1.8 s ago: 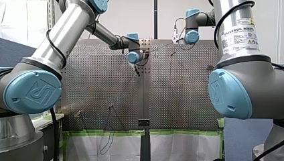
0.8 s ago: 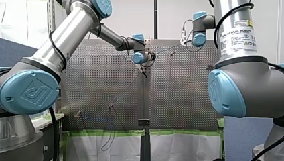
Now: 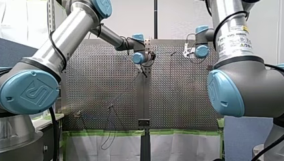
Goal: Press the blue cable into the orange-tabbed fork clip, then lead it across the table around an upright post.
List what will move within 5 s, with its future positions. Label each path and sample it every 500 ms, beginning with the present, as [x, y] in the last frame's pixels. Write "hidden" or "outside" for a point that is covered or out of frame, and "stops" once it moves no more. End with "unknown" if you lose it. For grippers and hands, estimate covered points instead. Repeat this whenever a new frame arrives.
blue cable: [121, 97] [122, 96] [123, 94] [126, 93] [130, 93] [131, 91] [132, 89] [133, 87] stops
robot's left gripper: [154, 55] [154, 56] [152, 58] [149, 63] [148, 63] [146, 64] stops
robot's right gripper: [198, 54] [197, 67] [197, 74] [201, 80] [203, 84] [204, 89] [205, 102] [206, 113] [206, 125] [206, 127] [207, 127]

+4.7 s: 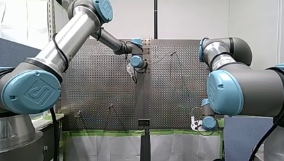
blue cable: [134, 85] [134, 85] [135, 86] [137, 87] [138, 86] [139, 84] [141, 85] [141, 95] [138, 138] [138, 141] [138, 142]
robot's left gripper: [145, 64] [145, 64] [146, 65] [151, 62] [154, 47] [157, 39] [163, 34] [167, 35] [168, 39] [170, 48] [163, 53]

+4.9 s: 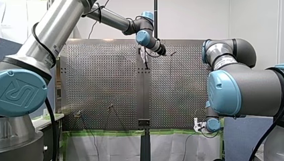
blue cable: [138, 142] [138, 142] [138, 142] [137, 141] [136, 141] [132, 137] [129, 133] stops
robot's left gripper: [164, 52] [160, 55] [155, 56] [150, 46] [143, 44] [131, 39] [125, 33] [122, 38] [122, 49] [122, 67] [119, 78]
robot's right gripper: [209, 129] [208, 130] [208, 130] [207, 130] [202, 122] [192, 110] [181, 99] [178, 98] [181, 99] stops

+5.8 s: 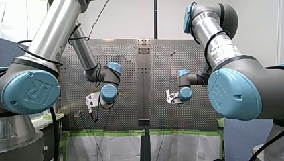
robot's left gripper: [109, 99] [105, 111] [102, 113] [106, 106] [110, 109] [115, 112] [113, 112] [108, 115] [102, 115] [101, 114] [105, 115]
robot's right gripper: [180, 100] [180, 99] [180, 99] [180, 99] [180, 99] [180, 99] [180, 98] [180, 99] [180, 99] [179, 98] [171, 92]

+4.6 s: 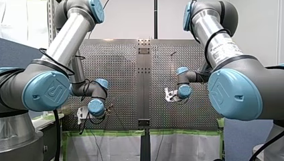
blue cable: [128, 131] [125, 129] [120, 132] [115, 132] [111, 132] [112, 131] [116, 132] [115, 134] [111, 134] stops
robot's left gripper: [102, 114] [106, 115] [112, 111] [117, 111] [122, 108] [113, 109] [109, 112] [119, 111] [120, 111] [121, 110] [122, 108]
robot's right gripper: [179, 97] [169, 92] [160, 98] [149, 97] [137, 99] [145, 95] [153, 98] [145, 103] [142, 103] [141, 100] [139, 99]

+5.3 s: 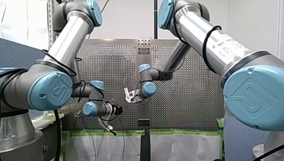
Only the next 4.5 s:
blue cable: [110, 132] [109, 132] [108, 132] [108, 132] [108, 132] [107, 132] [104, 129] [101, 126] [98, 127] [96, 127]
robot's left gripper: [122, 110] [128, 109] [129, 105] [127, 105] [127, 104] [124, 104] [111, 108] [105, 114] [97, 119] [96, 108]
robot's right gripper: [137, 98] [134, 98] [134, 98] [133, 97] [133, 96] [133, 97] [133, 102] [133, 106] [133, 108] [135, 111]

